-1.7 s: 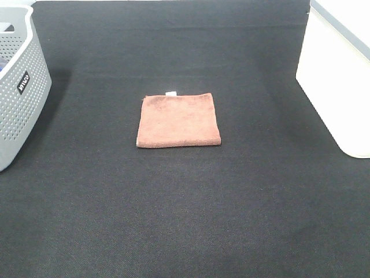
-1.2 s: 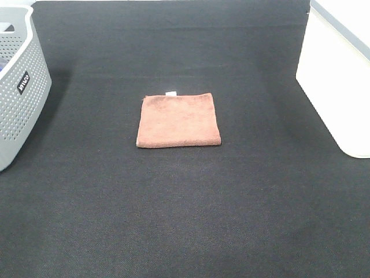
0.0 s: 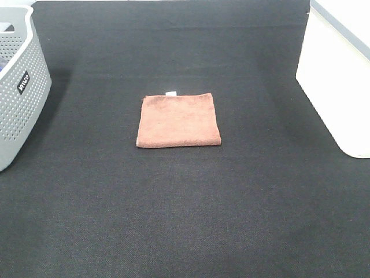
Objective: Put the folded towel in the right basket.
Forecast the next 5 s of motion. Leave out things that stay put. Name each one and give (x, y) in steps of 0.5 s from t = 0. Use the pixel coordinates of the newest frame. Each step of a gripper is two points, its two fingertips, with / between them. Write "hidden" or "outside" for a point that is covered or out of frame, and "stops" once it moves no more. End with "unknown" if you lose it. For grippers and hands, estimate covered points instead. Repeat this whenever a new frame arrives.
black robot gripper: outside outside outside outside outside outside outside outside (220, 85)/(250, 88) (210, 101)/(239, 103) (200, 117)/(223, 119)

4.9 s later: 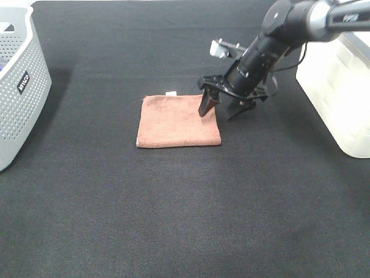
folded orange towel: (178, 121) (178, 121) (177, 120) (208, 75) (239, 29) (287, 29) (336, 29) (362, 29) hidden hidden hidden
black robot gripper: (201, 116)/(227, 119) (196, 121)/(212, 121) (198, 118)/(202, 117) outside outside outside outside outside outside outside outside

